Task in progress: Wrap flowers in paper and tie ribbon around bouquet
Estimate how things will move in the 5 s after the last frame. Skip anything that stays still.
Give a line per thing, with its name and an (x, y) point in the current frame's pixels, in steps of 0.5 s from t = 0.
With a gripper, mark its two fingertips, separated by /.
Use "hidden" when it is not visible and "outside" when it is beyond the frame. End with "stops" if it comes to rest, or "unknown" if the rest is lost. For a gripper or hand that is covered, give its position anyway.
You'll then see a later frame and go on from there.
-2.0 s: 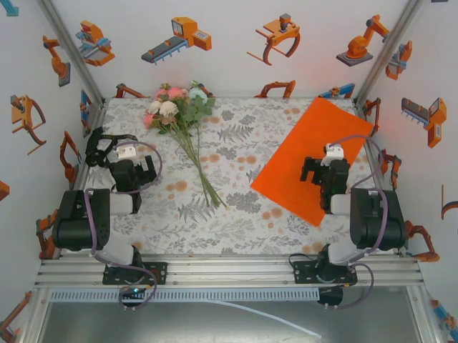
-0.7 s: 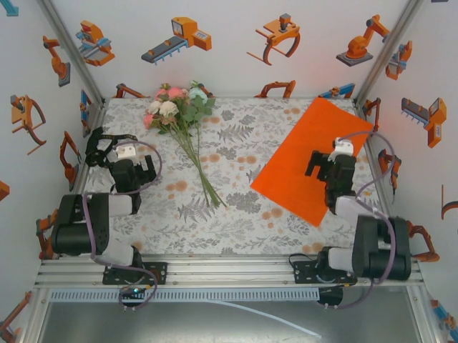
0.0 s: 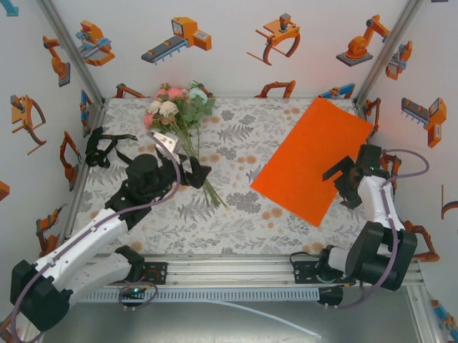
orange wrapping paper: (313, 160) (313, 160) (312, 158) (311, 158) (311, 158) (311, 158) (311, 157) (311, 156) (312, 157) (311, 158) (304, 156)
robot's left gripper: (184, 147)/(206, 157) (205, 162)/(225, 176) (206, 162)/(226, 176) (205, 162)/(226, 175) (205, 162)/(226, 175) (205, 163)/(226, 175) (206, 164)/(227, 176) (219, 161)/(239, 175) (277, 166)/(287, 189) (295, 161)/(295, 161) (264, 133)/(264, 133)
robot's right gripper: (335, 175)/(351, 196) (320, 202)/(331, 221) (321, 204)/(325, 212) (322, 205)/(322, 205) (323, 207)/(328, 217) (319, 208)/(323, 217) (322, 211)/(322, 211) (325, 177)/(325, 177) (307, 161)/(307, 161) (307, 152)/(316, 159) (313, 174)/(319, 180)

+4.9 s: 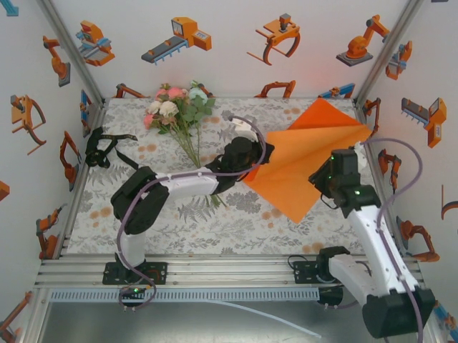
orange wrapping paper: (306, 157) (297, 149) (291, 146) (288, 149) (284, 152) (283, 157) (283, 160) stops
robot's left gripper: (271, 137)/(271, 137) (236, 126)/(236, 126) (206, 127)/(206, 127) (190, 131)/(201, 126) (222, 121)/(241, 122) (229, 141)/(246, 143) (230, 139)/(246, 141) (227, 135)/(246, 138) (164, 128)/(180, 122) (173, 131)/(181, 128) (174, 130)/(181, 127)
robot's right gripper: (320, 169)/(328, 176) (300, 182)/(300, 182) (308, 199)/(308, 199) (304, 187)/(305, 188) (298, 187)/(300, 189) (300, 192)/(303, 195) (316, 186)/(320, 189) (317, 193)/(321, 197) (296, 163)/(303, 167) stops

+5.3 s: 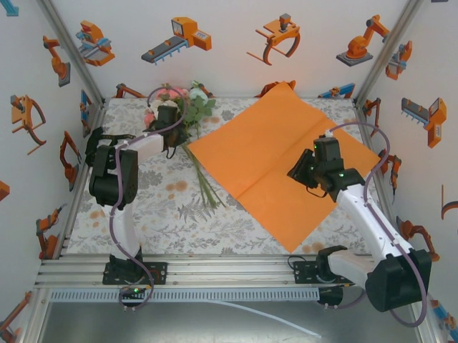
white flower stem: (182, 144) (175, 133) (254, 101) (273, 119) (277, 127) (275, 138) stops
robot's left gripper: (178, 131)/(181, 129) (172, 116)/(174, 115) (254, 90)/(257, 89) (273, 106)/(275, 105) (277, 114)/(280, 113) (270, 122)/(277, 119) (231, 109)/(239, 106) (183, 132)/(200, 130) (196, 144)/(216, 149) (191, 146)/(213, 151) (169, 143)/(188, 141)
robot's right gripper: (296, 164)/(303, 169) (297, 163)/(305, 168) (309, 157)/(325, 169) (309, 167)/(329, 181) (306, 168)/(326, 181) (307, 167)/(326, 181) (304, 168)/(323, 179) (275, 155)/(289, 158) (275, 157)/(275, 157) (279, 150)/(279, 150) (279, 146)/(286, 147)

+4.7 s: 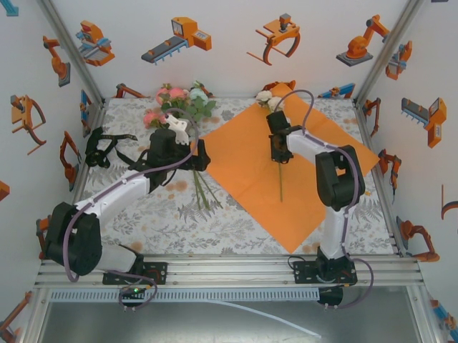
pink two-bloom flower stem: (180, 150) (180, 150) (180, 150) (178, 150) (161, 140) (173, 121) (251, 107) (268, 124) (266, 131) stops
pink flower stem with bud: (185, 136) (185, 136) (185, 136) (185, 136) (179, 138) (175, 139) stops
robot's left gripper: (185, 144)/(208, 149) (170, 140)/(180, 137) (169, 128)/(176, 125) (168, 135)/(176, 132) (163, 134)/(165, 134) (149, 98)/(152, 98) (246, 87)/(247, 86) (264, 107)/(265, 106) (254, 107)/(261, 103) (217, 96)/(230, 91) (129, 140)/(154, 138)
robot's right gripper: (280, 151)/(281, 151) (283, 136)/(291, 137) (285, 149)/(295, 151) (285, 149)/(295, 151) (287, 148)/(297, 151) (294, 145)/(305, 148) (310, 148)/(323, 153) (309, 151)/(322, 156) (309, 151)/(323, 156) (295, 146)/(311, 149) (214, 139)/(225, 140)

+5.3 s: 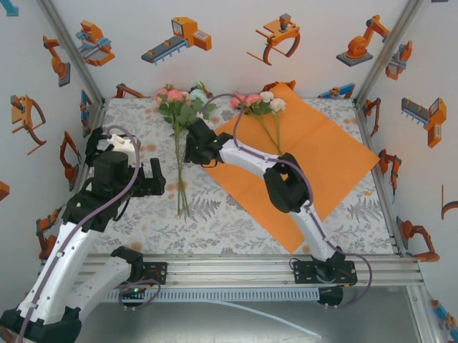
pale blue flower stem: (191, 134) (191, 134) (190, 134) (192, 125) (220, 141) (242, 153) (242, 152) (250, 146) (291, 117) (290, 126) (291, 132)
robot's left gripper: (130, 167)/(159, 167) (137, 171)/(164, 172) (137, 172)/(164, 173) (140, 170)/(167, 173) (147, 166)/(172, 170) (154, 165)/(179, 170) (180, 171)/(200, 182) (179, 169)/(199, 180) (183, 166)/(202, 178) (186, 165)/(204, 177) (166, 159)/(186, 159)
robot's right gripper: (188, 150)/(198, 151) (184, 149)/(189, 151) (184, 148)/(184, 148) (192, 128)/(192, 128) (243, 133)/(243, 133) (241, 161)/(250, 159) (242, 165)/(247, 164) (242, 157)/(242, 157) (283, 126)/(283, 126) (284, 140)/(284, 140) (286, 126)/(294, 127)

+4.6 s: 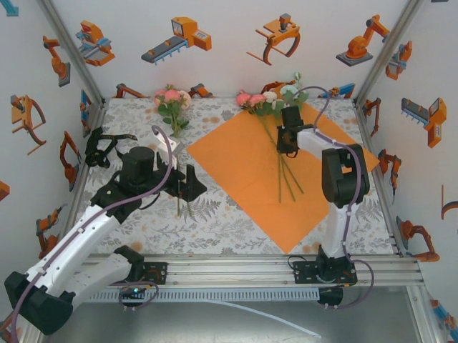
pink flower stem with bud: (175, 139) (175, 139) (175, 139) (174, 139) (174, 140) (174, 140) (174, 140) (175, 140) (175, 140) (175, 140) (183, 111)
robot's left gripper: (184, 165)/(204, 175) (163, 157)/(180, 155) (173, 138)/(180, 137) (175, 134)/(179, 134) (175, 131)/(177, 131) (171, 125)/(178, 124) (175, 129)/(178, 129) (175, 128)/(180, 128) (176, 129)/(181, 129) (178, 129)/(178, 129) (178, 111)/(178, 111)
robot's right gripper: (282, 142)/(284, 142) (285, 121)/(293, 122) (266, 141)/(275, 142) (267, 141)/(276, 142) (266, 141)/(276, 142) (266, 141)/(277, 142) (267, 142)/(278, 143) (267, 143)/(279, 144) (268, 143)/(280, 144) (269, 141)/(284, 142) (273, 136)/(292, 139)

